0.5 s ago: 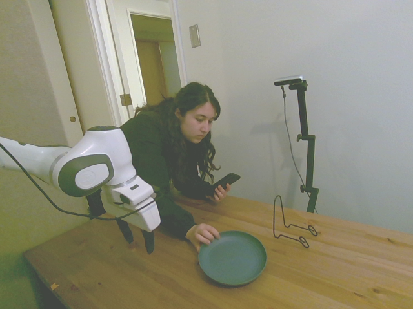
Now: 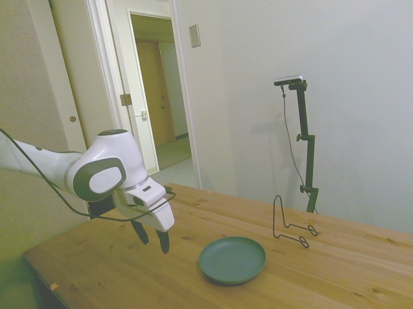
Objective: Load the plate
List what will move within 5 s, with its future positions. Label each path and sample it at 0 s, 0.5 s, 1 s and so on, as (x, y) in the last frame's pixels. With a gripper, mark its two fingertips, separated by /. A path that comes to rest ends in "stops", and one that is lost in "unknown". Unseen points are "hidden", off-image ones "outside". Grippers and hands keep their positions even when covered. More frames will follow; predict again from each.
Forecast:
green plate: (232, 260) (232, 260) (232, 260) (232, 260) (232, 260) (232, 260) (232, 260) (233, 261) (236, 261) (237, 259) (239, 241)
gripper: (163, 249)/(145, 241) (190, 243)/(171, 237) (210, 236)/(191, 234) (214, 245)/(195, 243) (217, 249)/(198, 248) (222, 250)/(203, 251) (223, 250)/(204, 252) (218, 253)/(207, 254) (215, 256)/(211, 256) (212, 251)/(212, 251) (212, 223)/(212, 223)

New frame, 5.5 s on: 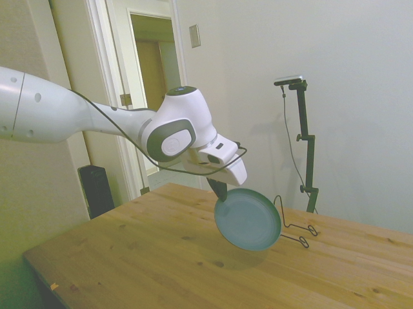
green plate: (247, 220) (259, 221) (287, 212) (293, 205) (299, 199) (296, 200) (293, 200) (289, 201) (286, 204) (288, 208) (288, 209)
gripper: (223, 199)/(223, 199) (236, 197)/(236, 197) (262, 186)/(262, 186) (276, 178)/(276, 178) (278, 175)/(278, 175) (274, 175)/(274, 175) (276, 173)/(276, 173) (275, 176)/(275, 176) (272, 178)/(272, 178) (275, 181)/(275, 181) (275, 182)/(275, 182)

